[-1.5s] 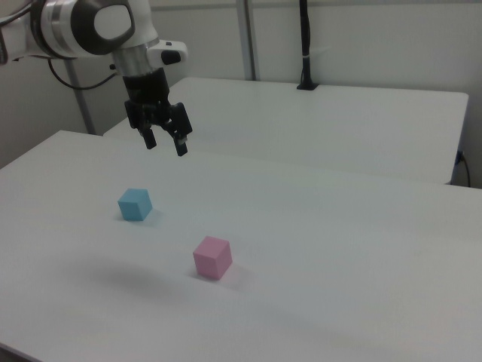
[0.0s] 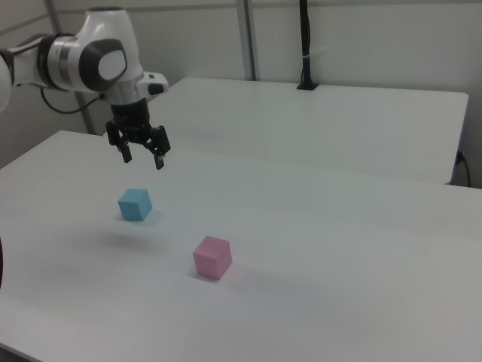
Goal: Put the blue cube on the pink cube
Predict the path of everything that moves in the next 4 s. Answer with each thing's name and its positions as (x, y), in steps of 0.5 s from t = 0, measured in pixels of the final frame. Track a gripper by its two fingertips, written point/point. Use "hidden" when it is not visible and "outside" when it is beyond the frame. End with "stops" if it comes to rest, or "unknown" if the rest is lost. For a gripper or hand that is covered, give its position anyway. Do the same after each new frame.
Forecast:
blue cube: (135, 204) (135, 204) (137, 193) (140, 181) (149, 176) (189, 209) (204, 225) (207, 233) (206, 235)
gripper: (160, 169)/(130, 163) (154, 189)/(126, 187) (147, 198)/(119, 197) (144, 210)/(127, 209) (155, 173)/(137, 171) (197, 210)/(178, 207) (218, 236)/(198, 233) (222, 239)/(193, 234) (222, 213)/(190, 207)

